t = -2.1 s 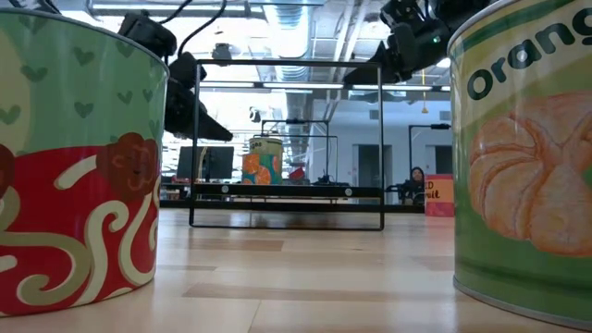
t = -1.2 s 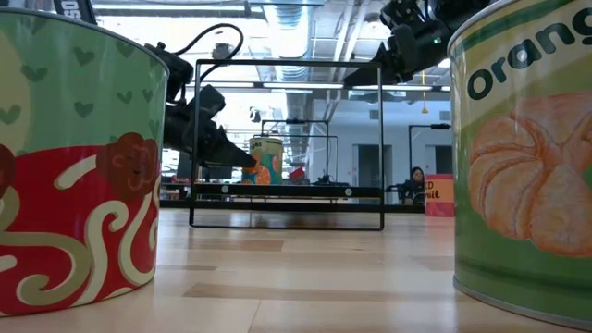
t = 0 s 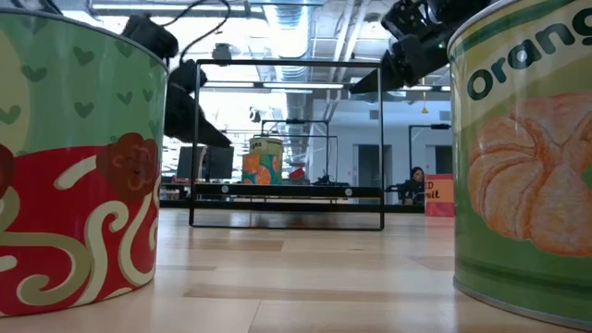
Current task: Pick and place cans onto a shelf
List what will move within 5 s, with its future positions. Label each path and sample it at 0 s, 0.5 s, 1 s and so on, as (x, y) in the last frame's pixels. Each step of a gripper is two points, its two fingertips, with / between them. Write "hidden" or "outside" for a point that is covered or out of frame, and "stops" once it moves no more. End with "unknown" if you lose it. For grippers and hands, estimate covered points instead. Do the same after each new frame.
green and red patterned can: (57, 164) (57, 164) (57, 164) (57, 164) (57, 164) (57, 164) (68, 161) (159, 100) (251, 39) (254, 76) (256, 114)
robot's left gripper: (229, 143)/(229, 143) (174, 82)/(174, 82) (156, 20)/(156, 20) outside outside (24, 71)/outside outside outside (246, 14)/(246, 14) (249, 98)/(249, 98) (250, 115)/(250, 115)
robot's right gripper: (350, 91)/(350, 91) (350, 87)/(350, 87) (364, 58)/(364, 58) (405, 39)/(405, 39) (414, 39)/(414, 39) (421, 20)/(421, 20) (426, 17)/(426, 17) (423, 21)/(423, 21) (421, 24)/(421, 24) (430, 12)/(430, 12) (436, 7)/(435, 7)

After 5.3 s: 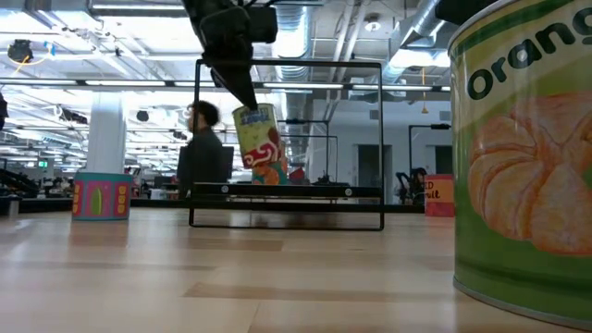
green and red patterned can: (258, 136) (256, 142) (259, 146) (258, 157) (268, 158) (271, 159) (272, 160) (272, 160) (266, 160) stops
robot's left gripper: (253, 110)/(253, 110) (254, 117)/(254, 117) (256, 117)/(256, 117) (257, 135)/(257, 135) (267, 125)/(268, 124) (267, 122)/(267, 122) (283, 130)/(283, 129) (281, 142)/(281, 142) (275, 120)/(275, 120) (257, 83)/(257, 83) (184, 74)/(184, 72)
robot's right gripper: (436, 7)/(436, 7) (436, 7)/(436, 7) (436, 7)/(436, 7) (436, 7)/(435, 8) (436, 7)/(435, 7) (436, 7)/(435, 8) (435, 7)/(435, 8) (436, 10)/(435, 10) (436, 11)/(435, 11) (432, 17)/(432, 18) (405, 40)/(405, 40)

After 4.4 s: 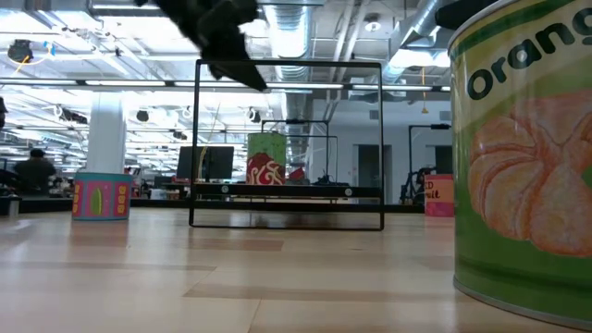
short teal and pink can: (102, 196) (102, 196) (102, 196) (105, 187) (107, 179) (114, 149) (115, 32) (144, 4) hidden hidden hidden
robot's left gripper: (263, 87)/(263, 87) (196, 68)/(196, 68) (133, 133)/(131, 129) (116, 167)/(112, 167) (103, 188)/(100, 190) (116, 127)/(116, 127) outside outside outside outside (161, 71)/(160, 71)
robot's right gripper: (435, 15)/(435, 15) (407, 38)/(407, 38) (390, 86)/(390, 86) (378, 95)/(378, 95) (371, 96)/(371, 96) (359, 64)/(359, 64) outside outside outside outside (314, 5)/(313, 6)

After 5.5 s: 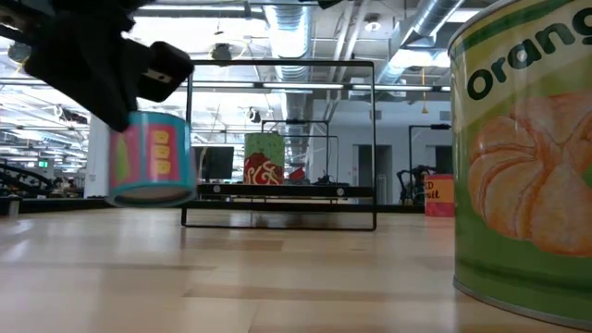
short teal and pink can: (152, 159) (111, 156) (130, 170) (117, 198) (117, 200) (117, 200) (129, 200) (164, 144) hidden (361, 67) (338, 148)
robot's left gripper: (129, 129)/(128, 129) (89, 127)/(88, 126) (106, 140)/(105, 140) (104, 132)/(85, 129) outside outside outside outside (130, 18)/(130, 18) outside (231, 31)/(231, 31)
robot's right gripper: outside outside (240, 30)/(239, 31) (214, 47)/(213, 49) (152, 65)/(155, 74) (137, 126)/(138, 125) (142, 177)/(141, 172) (161, 97)/(161, 98) outside (360, 42)/(360, 42) (340, 138)/(340, 138)

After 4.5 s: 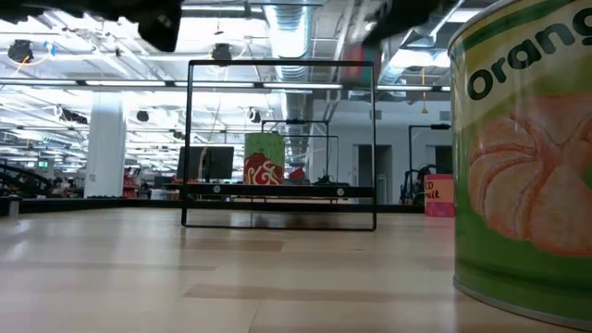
short teal and pink can: (361, 67) (338, 148) (315, 169) (307, 171) stops
robot's left gripper: outside (231, 31)/(231, 31) (231, 60)/(231, 60) (230, 65)/(230, 65) (230, 66)/(230, 66) (230, 68)/(230, 68) (230, 68)/(230, 68) (220, 68)/(220, 68) (216, 64)/(216, 64) (151, 22)/(151, 22) outside
robot's right gripper: (360, 42)/(360, 42) (340, 138)/(340, 138) (311, 151)/(311, 151) (305, 153)/(305, 153) (306, 154)/(304, 154) (305, 153)/(303, 153) (314, 106)/(313, 106) (384, 23)/(383, 24) (493, 15)/(482, 34) (500, 25)/(494, 28) (437, 0)/(435, 2)

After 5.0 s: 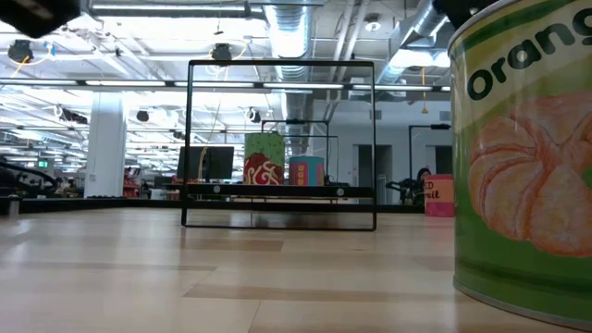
green pears can: hidden hidden hidden hidden (9, 83) (137, 127) (227, 157) (246, 163) stops
robot's left gripper: outside outside outside outside (32, 14)/(32, 14) (212, 24)/(212, 24) (245, 78)/(245, 78) (257, 85)/(257, 79) outside outside (152, 19)/(151, 18)
robot's right gripper: (437, 0)/(435, 2) outside outside outside outside outside outside outside outside outside (286, 39)/(264, 55)

